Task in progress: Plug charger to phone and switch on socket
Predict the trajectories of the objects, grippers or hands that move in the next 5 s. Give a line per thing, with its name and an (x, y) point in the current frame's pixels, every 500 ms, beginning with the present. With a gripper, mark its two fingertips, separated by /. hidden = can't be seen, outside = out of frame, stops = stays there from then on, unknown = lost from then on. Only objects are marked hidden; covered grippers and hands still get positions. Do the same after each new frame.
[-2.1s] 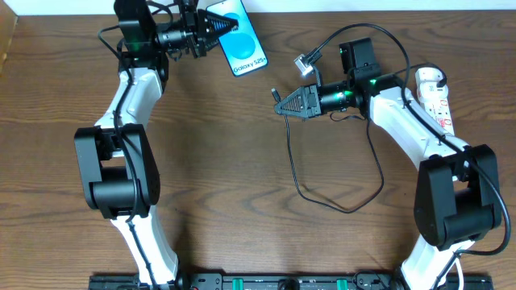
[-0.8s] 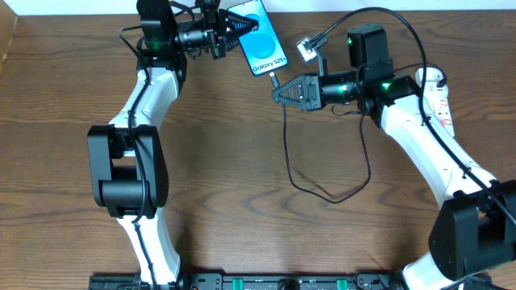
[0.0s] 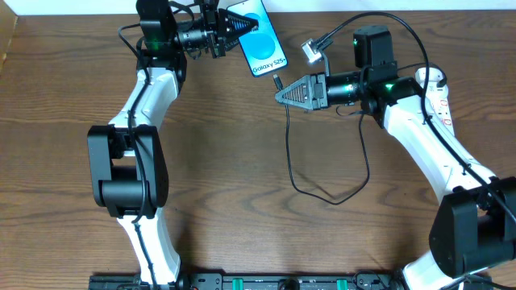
robot's right gripper: (277, 97)/(277, 97) (277, 96)/(277, 96) (277, 95)/(277, 95) (278, 94)/(278, 94) (275, 95)/(275, 95) (275, 95)/(275, 95) (275, 91)/(275, 91) (274, 87)/(274, 87) (274, 86)/(274, 86) (274, 91)/(276, 92) (281, 82)/(285, 84)

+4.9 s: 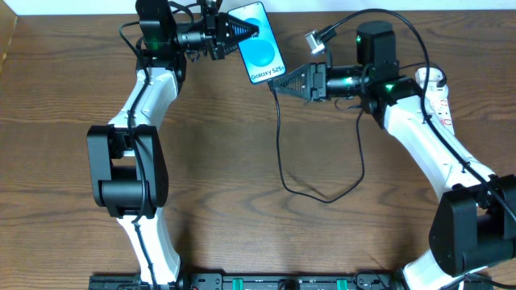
blue-screen smartphone: (256, 43) (259, 59) (272, 65) (267, 91) (255, 116) (254, 121) (255, 125) (252, 127) (250, 129) stops
black charger cable: (359, 139) (359, 143) (365, 147) (369, 155) (373, 161) stops
robot's left gripper: (257, 33)/(257, 32) (257, 49)/(258, 48) (270, 53)/(271, 53) (260, 80)/(261, 79) (248, 110)/(249, 110) (251, 110)/(252, 109) (252, 116)/(253, 115) (251, 115)/(251, 115) (244, 120)/(249, 117) (237, 123)/(251, 115) (218, 122)/(241, 113)
robot's right gripper: (276, 85)/(280, 87) (299, 79)/(307, 83) (307, 90)/(319, 94) (313, 97)/(328, 101) (315, 98)/(330, 102) (311, 105)/(326, 109) (308, 108)/(324, 112) (304, 111)/(319, 114) stops

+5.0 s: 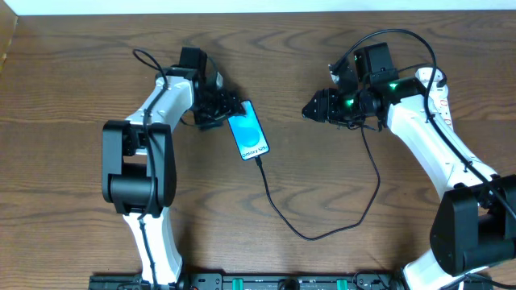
robot's left gripper: (218, 122)/(241, 113) (195, 102)/(223, 93) (160, 65)/(194, 55) stops
robot's right gripper: (304, 112)/(320, 115) (304, 112)/(321, 114) (304, 112)/(321, 114) (305, 116)/(322, 117) (314, 119)/(317, 119) (354, 96)/(354, 96) (454, 83)/(454, 83) (482, 93)/(482, 93) (471, 94)/(471, 94) (453, 92)/(453, 92) (448, 94)/(448, 94)

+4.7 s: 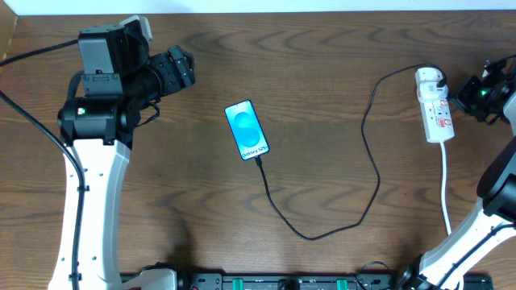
robot's right gripper: (452, 92)/(452, 92) (448, 95)/(448, 95) (447, 97)/(447, 97) (446, 97)/(446, 97) (445, 99)/(445, 99) (445, 100)/(445, 100) outside (509, 66)/(509, 66) (474, 90)/(474, 90) (460, 96)/(460, 96) (458, 93)/(458, 93)

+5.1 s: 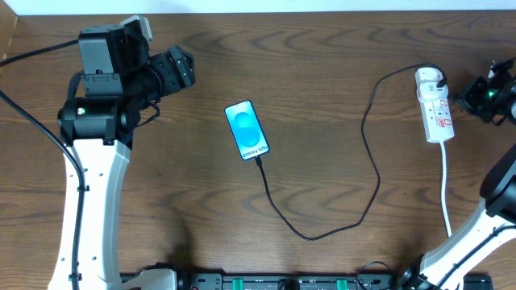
robot's right gripper: (456, 92)/(456, 92) (453, 91)/(453, 91) (450, 93)/(450, 93) stops

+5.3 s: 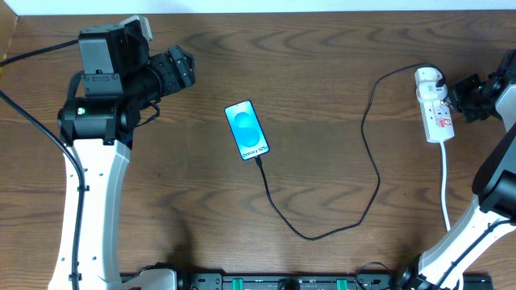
robot's right gripper: (446, 93)/(446, 93) (446, 93)/(446, 93) (445, 95)/(445, 95) (445, 96)/(445, 96) (421, 100)/(421, 100) (446, 95)/(446, 95) (486, 70)/(496, 76) (418, 135)/(471, 129) (433, 154)/(489, 148) stops

